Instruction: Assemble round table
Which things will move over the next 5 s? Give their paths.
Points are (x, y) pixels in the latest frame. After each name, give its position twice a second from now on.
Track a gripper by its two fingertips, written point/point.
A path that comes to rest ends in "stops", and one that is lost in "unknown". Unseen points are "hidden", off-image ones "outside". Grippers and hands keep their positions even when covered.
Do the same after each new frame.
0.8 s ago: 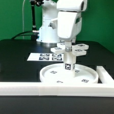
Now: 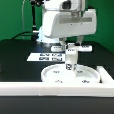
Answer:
gripper: (66, 50)/(76, 49) (65, 50)/(79, 49) (65, 49)/(79, 50) (67, 49)/(78, 50) (69, 49)/(76, 51) (69, 47)/(79, 50) (72, 42)/(84, 44) (70, 44)/(90, 43) (70, 45)/(90, 43) (72, 45)/(87, 42) (75, 45)/(81, 42)

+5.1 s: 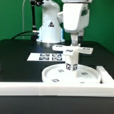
white cross-shaped table base: (72, 51) (72, 51) (72, 51) (72, 51) (72, 51) (71, 50) (69, 50) (68, 50) (66, 51) stops
white table leg: (72, 68) (72, 68) (72, 68) (72, 68) (72, 67) (70, 67) (68, 66) (67, 67) (66, 67) stops
white round tabletop: (71, 76) (71, 76) (71, 76) (71, 76) (71, 76) (70, 75) (68, 75) (67, 75) (65, 75) stops
gripper: (76, 45)/(79, 41) (78, 46)/(74, 42) (79, 47)/(68, 43) (79, 50)/(68, 46) (77, 52)/(68, 48) (75, 52)/(68, 48) (69, 52)/(69, 47) (66, 51)/(71, 48) (59, 51)/(71, 49) (57, 50)/(74, 47) (57, 42)/(75, 40)

